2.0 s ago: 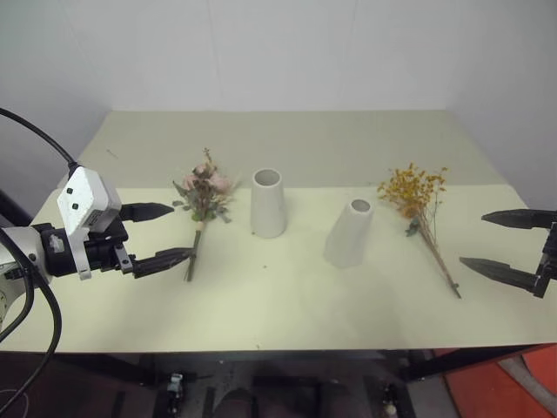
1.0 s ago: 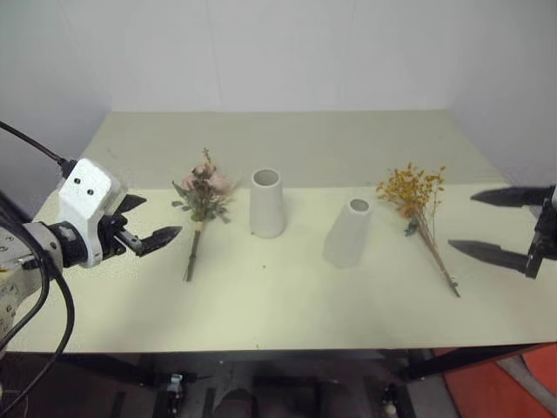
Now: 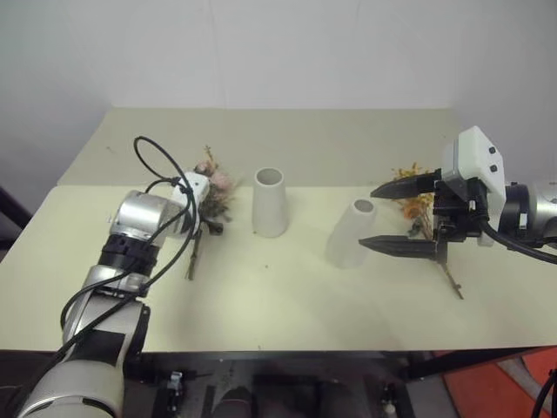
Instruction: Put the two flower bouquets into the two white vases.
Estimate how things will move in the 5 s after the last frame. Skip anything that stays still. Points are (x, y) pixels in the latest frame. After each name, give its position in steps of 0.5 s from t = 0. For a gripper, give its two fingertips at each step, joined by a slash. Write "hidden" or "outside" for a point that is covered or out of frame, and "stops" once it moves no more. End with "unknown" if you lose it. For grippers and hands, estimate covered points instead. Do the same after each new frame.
pink rose bouquet: (203, 204) (219, 198) (191, 157) (167, 7) (178, 16) (213, 34) (250, 52) (256, 62) (262, 71) (270, 83) (289, 104)
left gripper: (188, 226)/(221, 231) (207, 222)/(216, 225) (184, 177)/(191, 180) (175, 10)/(184, 8) (189, 7)/(195, 3) (226, 43)/(232, 40) (265, 82)/(272, 81) (268, 102)/(275, 103) (272, 122)/(278, 125) (264, 126)/(286, 142) (259, 138)/(276, 170)
right gripper: (370, 194)/(358, 241) (372, 198)/(359, 243) (372, 200)/(358, 245) (381, 177)/(356, 218) (379, 185)/(350, 225) (384, 184)/(352, 224) (385, 185)/(352, 226) (386, 188)/(354, 228) (388, 191)/(355, 230) stops

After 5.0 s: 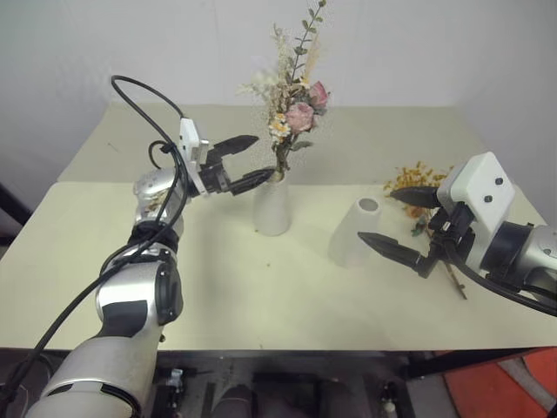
pink rose bouquet: (289, 104) (281, 108) (274, 110) stops
yellow dried flower bouquet: (420, 216) (420, 216) (420, 216) (420, 216) (429, 217) (443, 176) (462, 113) (466, 78) (455, 70) (437, 81) (416, 103)
left gripper: (259, 138)/(276, 170) (191, 142)/(204, 187) (271, 205)/(273, 251) (310, 184)/(319, 228) (315, 186)/(324, 229) (310, 182)/(320, 225) (307, 174)/(319, 216) (308, 171)/(320, 212) (304, 169)/(317, 211) (299, 172)/(313, 212) (297, 172)/(311, 212)
right gripper: (390, 193)/(357, 233) (444, 206)/(409, 240) (464, 207)/(433, 239) (438, 206)/(418, 242) (432, 224)/(426, 236) (442, 190)/(438, 202) (440, 140)/(436, 148) (428, 107)/(423, 113) (407, 107)/(401, 110) (387, 133)/(381, 137) (370, 159)/(365, 163)

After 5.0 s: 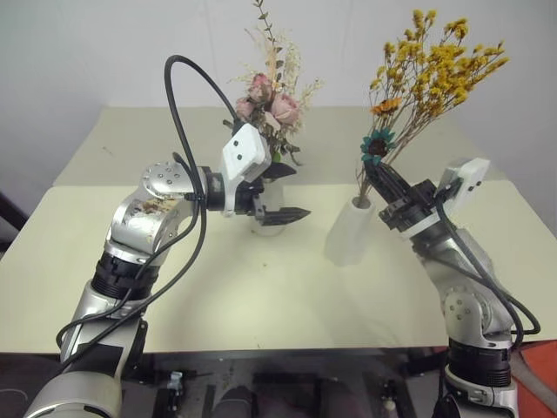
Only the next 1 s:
yellow dried flower bouquet: (416, 103) (379, 110) (364, 128)
right gripper: (370, 159)/(365, 163) (379, 161)/(356, 173) (411, 169)/(374, 178)

